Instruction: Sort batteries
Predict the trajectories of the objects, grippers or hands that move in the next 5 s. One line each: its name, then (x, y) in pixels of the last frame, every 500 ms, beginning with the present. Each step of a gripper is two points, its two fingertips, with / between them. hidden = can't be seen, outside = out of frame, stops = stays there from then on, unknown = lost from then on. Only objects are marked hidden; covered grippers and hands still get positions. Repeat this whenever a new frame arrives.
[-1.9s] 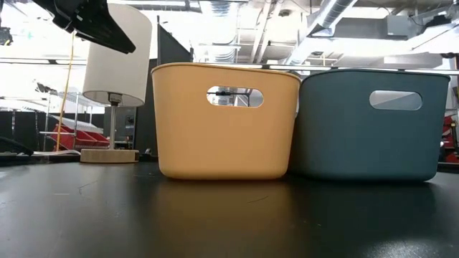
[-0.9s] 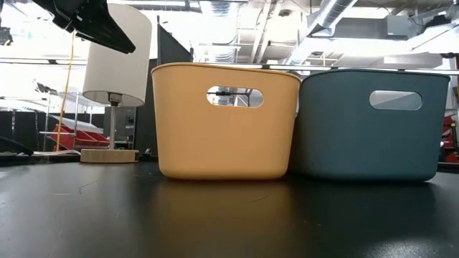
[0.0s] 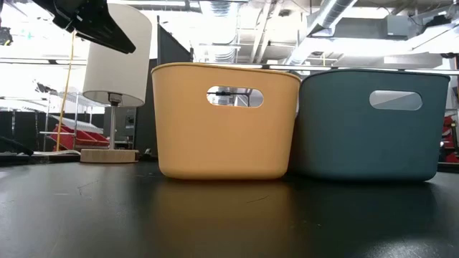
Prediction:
left gripper: (127, 52)/(133, 49) (127, 52)/(133, 49) (127, 52)/(133, 49) (127, 52)/(133, 49) (127, 52)/(133, 49) (128, 49)/(134, 46) (135, 30)/(140, 23) (141, 19)/(145, 9) stops

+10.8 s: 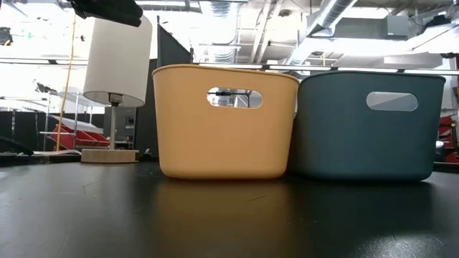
dark cylindrical battery: hidden hidden hidden hidden (383, 23) (339, 57) hidden hidden hidden hidden hidden
right gripper: outside outside outside outside (385, 24)/(380, 27) (339, 58)/(337, 61) (359, 56)/(356, 59) outside outside outside outside

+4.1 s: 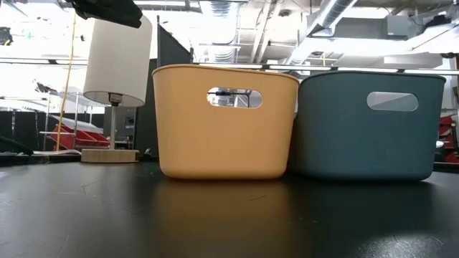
orange plastic bin: (225, 122) (225, 122) (225, 122) (225, 122) (225, 122) (222, 122) (217, 122) stops
dark teal plastic bin: (364, 126) (364, 126) (364, 126) (364, 126) (364, 126) (357, 127) (346, 128) (339, 129) (339, 129) (336, 129) (334, 131)
right gripper: outside outside outside outside outside outside (449, 164)/(418, 158) (450, 166)/(417, 158) (455, 159)/(444, 156) (450, 176)/(428, 163) (437, 187)/(411, 172)

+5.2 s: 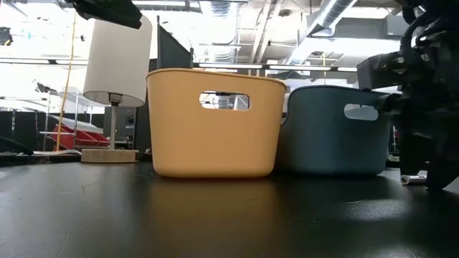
silver and black battery: (420, 180) (426, 182) (433, 183) (419, 153) (391, 100) (363, 47) (322, 60) (299, 77) hidden hidden hidden
right gripper: (433, 188)/(409, 176) (431, 189)/(414, 180) (430, 189)/(420, 183) (411, 156)/(405, 153) (382, 102)/(376, 101) (353, 47)/(348, 50) (313, 61)/(311, 63) (293, 77)/(291, 79) (306, 80)/(303, 81) (358, 30)/(354, 33) outside

